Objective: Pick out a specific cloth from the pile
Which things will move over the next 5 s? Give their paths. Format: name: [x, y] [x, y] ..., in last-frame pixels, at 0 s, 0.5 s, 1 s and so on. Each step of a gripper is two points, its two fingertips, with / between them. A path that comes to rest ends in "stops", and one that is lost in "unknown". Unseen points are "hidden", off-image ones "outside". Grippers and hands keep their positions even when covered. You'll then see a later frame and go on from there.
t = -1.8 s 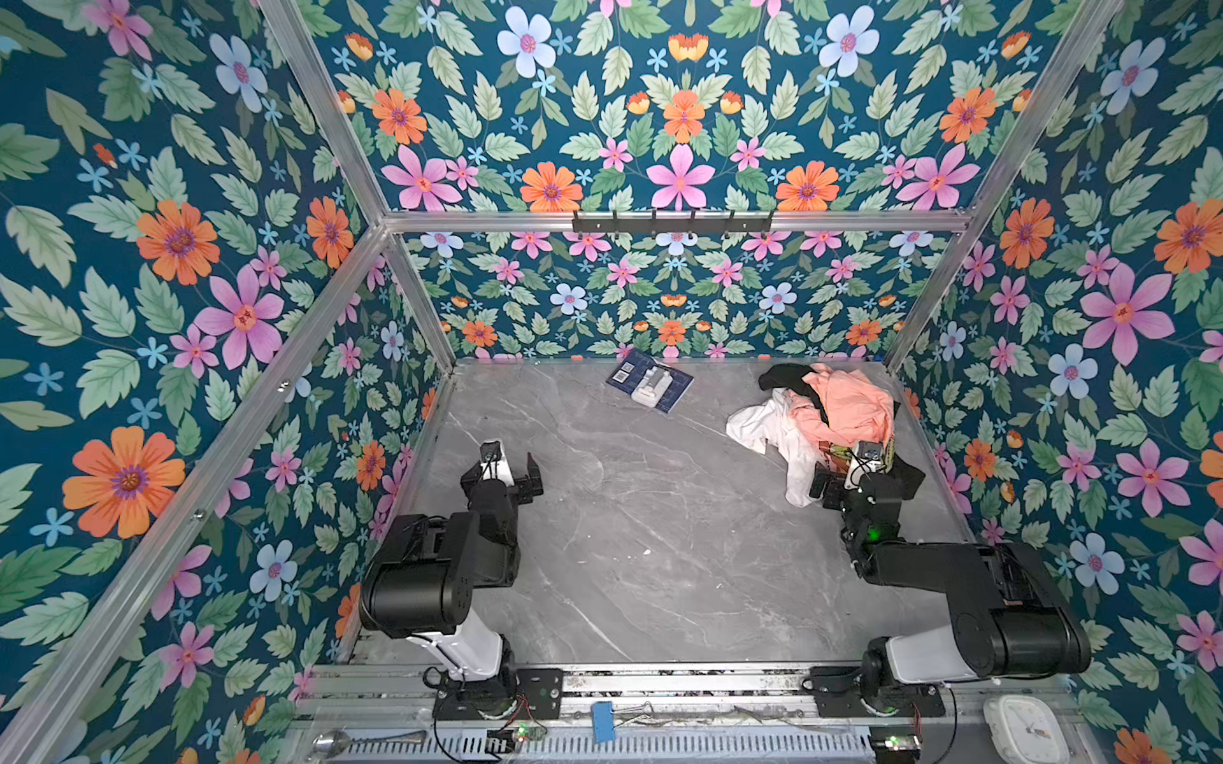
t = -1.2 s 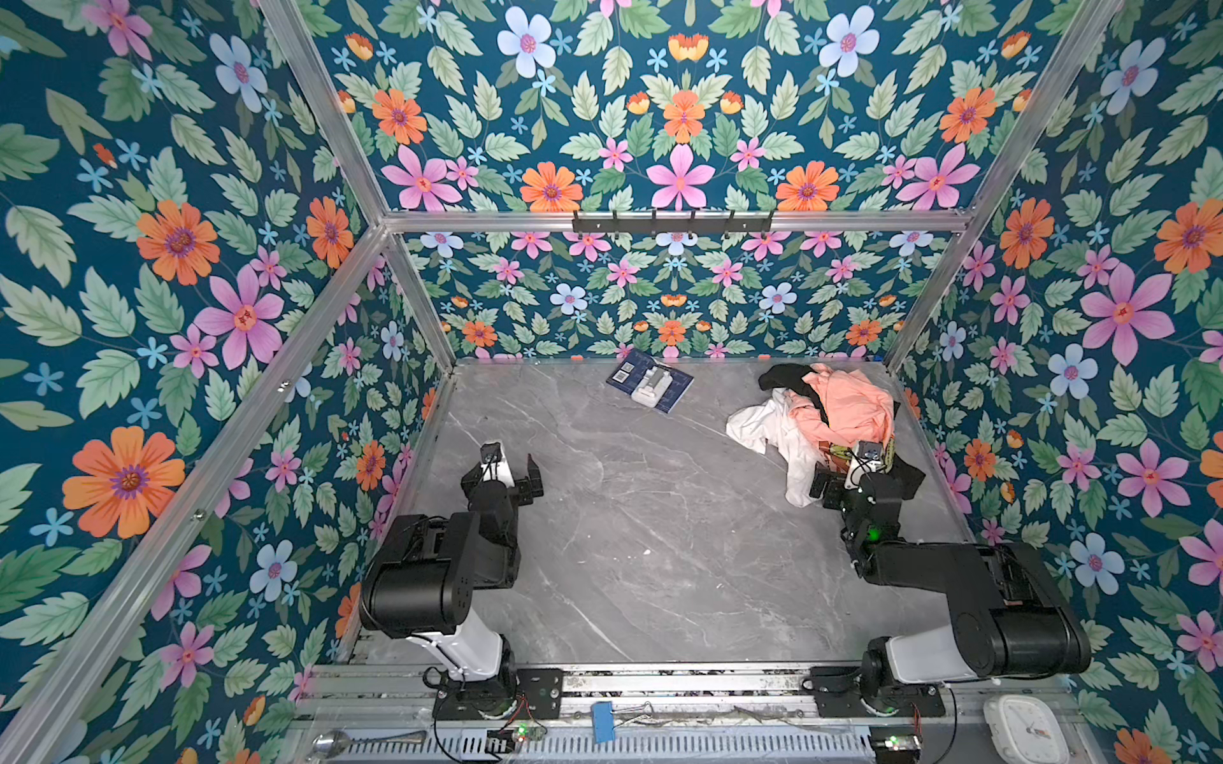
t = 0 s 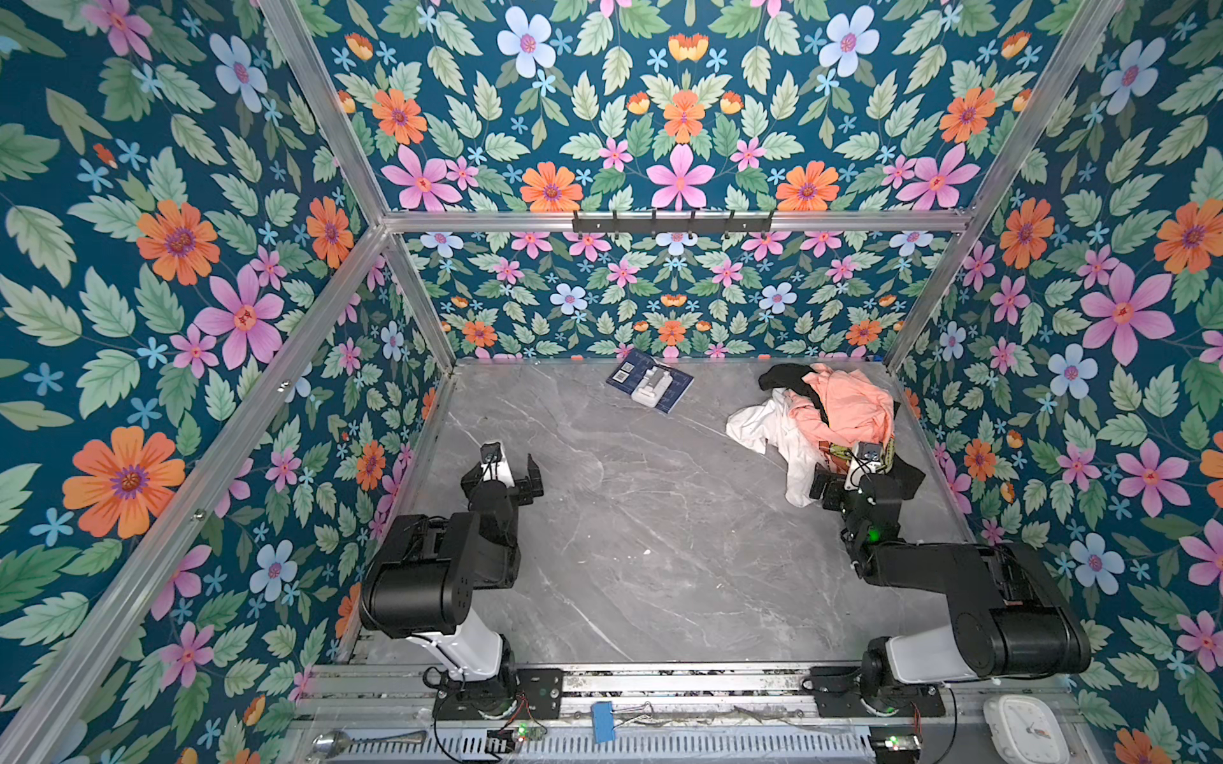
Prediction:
robot's left gripper: [480, 465]/[527, 458] [480, 465]/[527, 458] [481, 464]/[528, 458] [477, 460]/[525, 452] [489, 418]/[537, 413] [546, 408]/[593, 410] [609, 401]/[652, 404] [672, 402]/[707, 403] [705, 412]/[731, 407] [717, 418]/[737, 411] [723, 421]/[739, 414]
robot's right gripper: [819, 466]/[866, 473] [818, 466]/[865, 473] [819, 466]/[866, 473] [826, 448]/[874, 455] [838, 433]/[886, 448] [824, 429]/[867, 449] [809, 427]/[849, 445] [791, 422]/[826, 439] [787, 426]/[821, 444] stops

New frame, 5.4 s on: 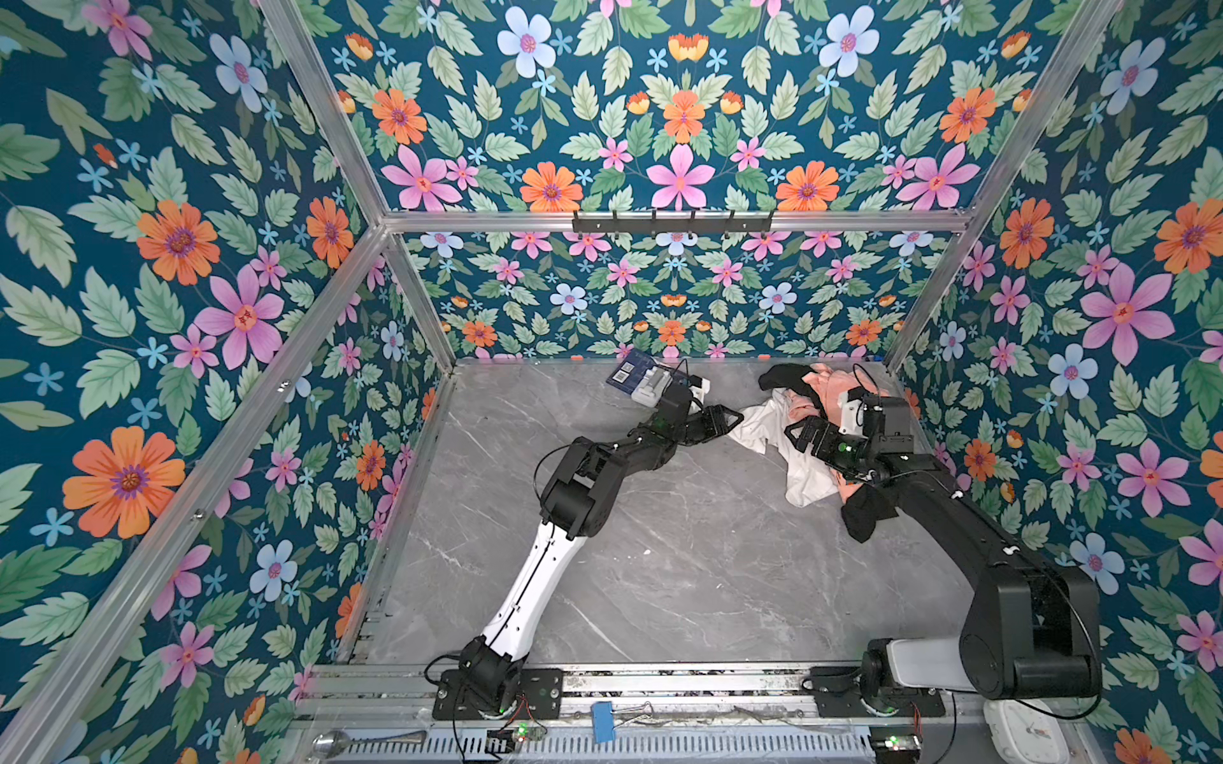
robot's left gripper: [729, 423]/[743, 416] [735, 424]/[743, 421] [738, 418]/[741, 417] [732, 421]/[739, 418] [725, 417]/[735, 414] [735, 422]/[738, 421] [746, 412]/[746, 412] [756, 397]/[756, 397] [764, 377]/[765, 377] [772, 353]/[773, 353] [774, 339]/[775, 339]
robot's right gripper: [787, 430]/[821, 447] [788, 428]/[822, 446] [790, 426]/[823, 444] [792, 428]/[826, 446] [792, 428]/[826, 446] [793, 428]/[828, 446] [795, 427]/[829, 445] [807, 421]/[845, 441] [814, 423]/[853, 444] stops

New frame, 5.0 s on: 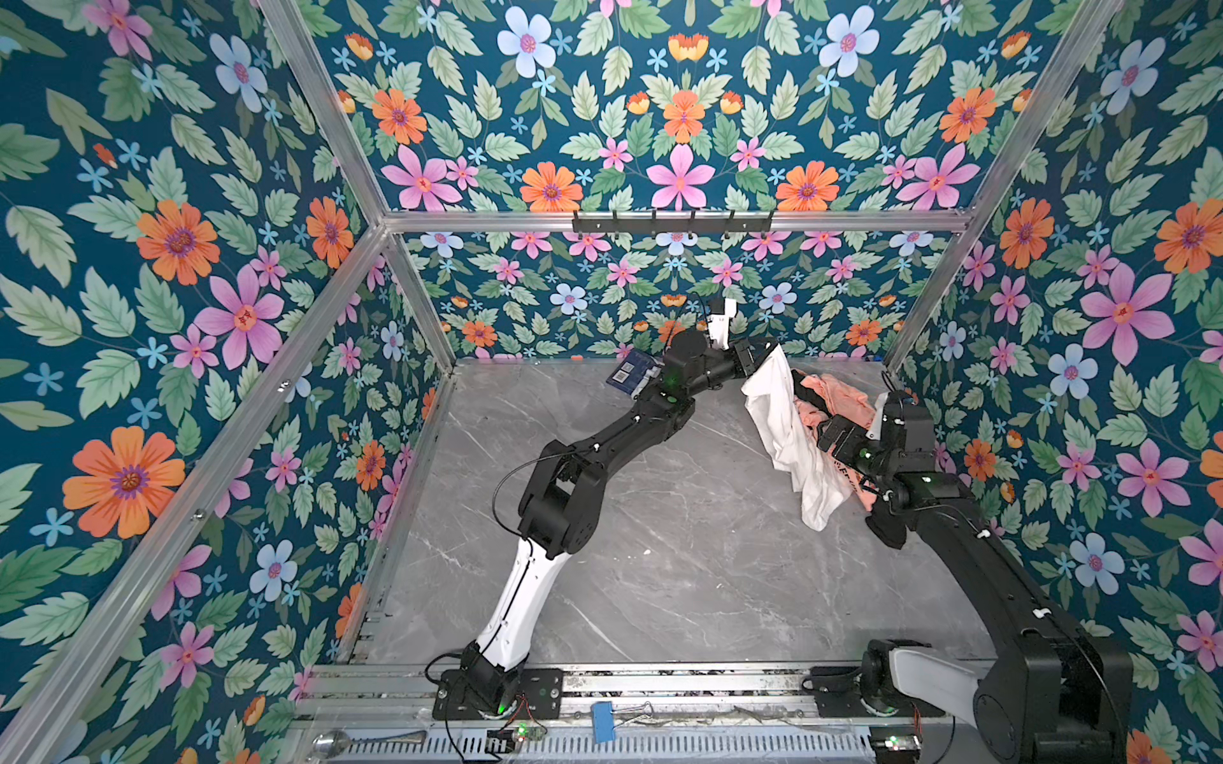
white cloth: [793, 437] [782, 430] [764, 425] [747, 419] [740, 414] [736, 409] [730, 403] [725, 396] [718, 385] [702, 375] [686, 366]
salmon pink cloth: [841, 426] [837, 428] [831, 430] [825, 433] stops
black cloth: [789, 390] [787, 393] [780, 404] [772, 414] [767, 418] [762, 420] [759, 420] stops
robot's left gripper: [774, 339]/[775, 339] [769, 321]/[769, 321] [764, 306]/[764, 306] [763, 293]/[764, 293] [760, 279]/[760, 279] [754, 270]/[755, 269] [746, 259]/[747, 259] [740, 249]/[740, 249] [735, 224]/[735, 224] [722, 197]/[722, 197] [705, 183]/[705, 184]
robot's right gripper: [821, 426]/[861, 448] [823, 426]/[864, 449] [823, 428]/[864, 451] [822, 426]/[863, 449] [824, 425]/[865, 448] [827, 424]/[868, 447] [823, 427]/[864, 449] [815, 428]/[853, 449] [803, 428]/[839, 446] [796, 421]/[829, 433] [766, 435]/[797, 435]

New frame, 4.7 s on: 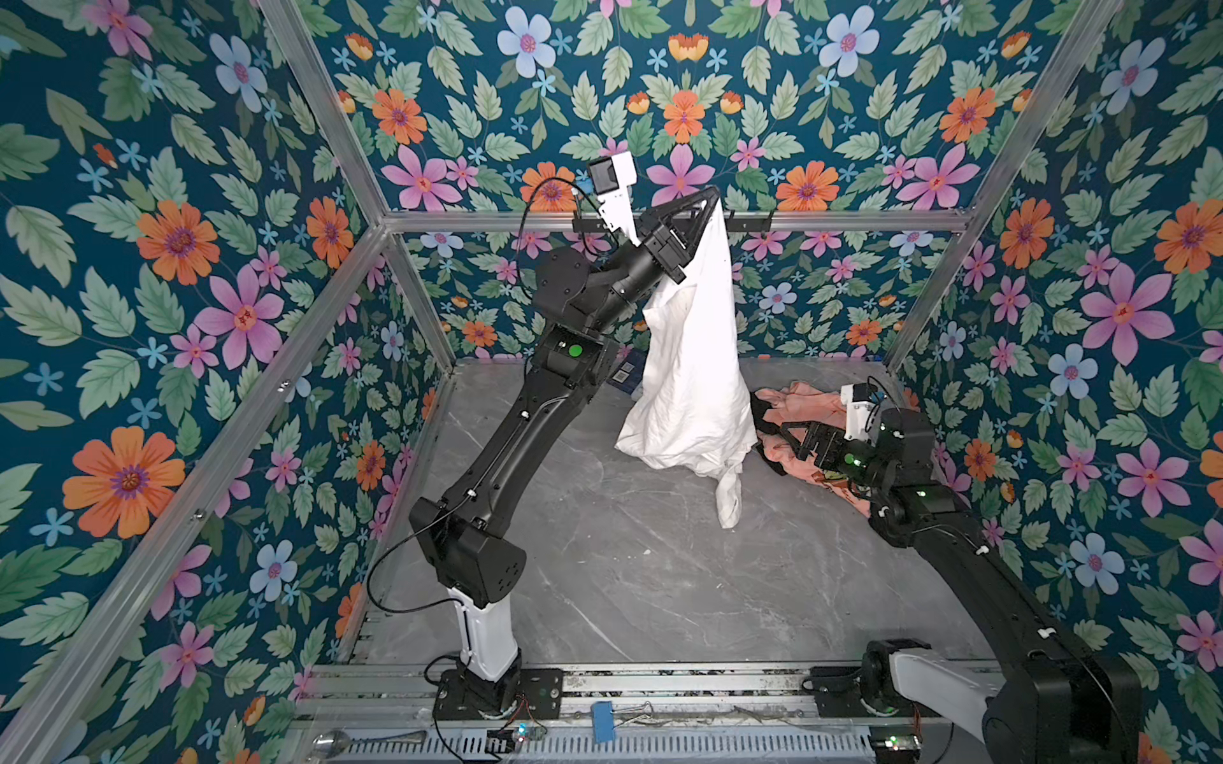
white cloth: [692, 371] [680, 363] [678, 369] [673, 371] [677, 373] [678, 375] [679, 387] [684, 408] [682, 435] [677, 465] [680, 496]
robot's left gripper: [713, 190]/[713, 190] [701, 180]/[701, 180] [699, 187]/[699, 187] [696, 188]/[697, 189] [691, 189]/[692, 189] [677, 196]/[678, 196] [652, 207]/[652, 207] [646, 242]/[647, 242] [641, 282]/[641, 282] [638, 328]/[638, 328] [629, 372]/[630, 372]
robot's right gripper: [783, 426]/[816, 434] [752, 444]/[775, 432] [717, 465]/[744, 435] [699, 462]/[723, 436] [703, 445]/[708, 440] [717, 428]/[718, 427] [735, 421]/[736, 420] [738, 420]/[739, 419] [726, 426]/[727, 425] [714, 443]/[715, 442] [709, 459]/[710, 458]

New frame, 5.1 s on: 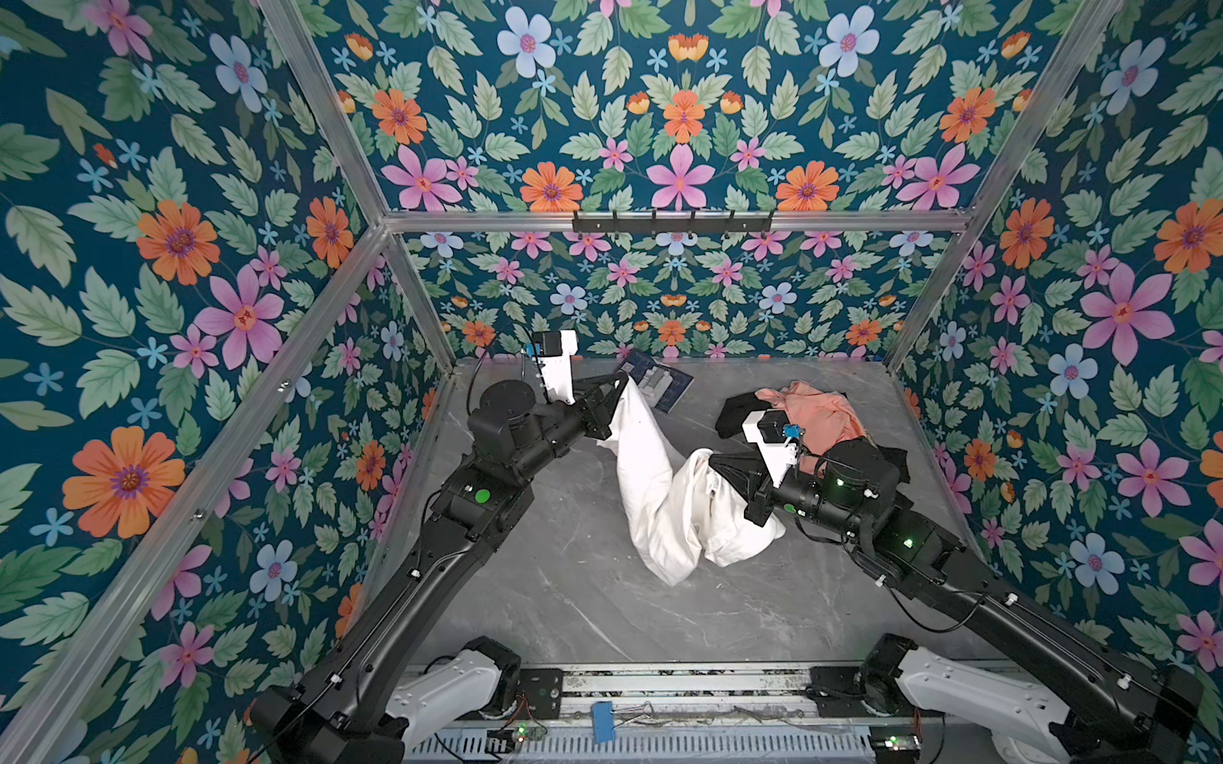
white cloth: [680, 500] [680, 523] [679, 540] [676, 547] [673, 548] stops
robot's left gripper: [628, 377]/[628, 377] [627, 429]/[628, 429] [624, 474]/[625, 474] [623, 502]/[624, 502] [620, 519]/[621, 519] [614, 534]/[615, 533] [591, 520]/[614, 516] [568, 505]/[609, 498] [535, 486]/[583, 474] [503, 468]/[550, 468] [472, 480]/[516, 474]
robot's right gripper: [709, 460]/[710, 459] [700, 475]/[701, 473] [689, 490]/[690, 489] [683, 499]/[684, 498] [681, 512]/[682, 511] [664, 510]/[665, 509] [650, 520]/[651, 519] [650, 514]/[655, 508] [671, 493]/[693, 471] [794, 458]/[839, 454] [808, 477]/[855, 477]

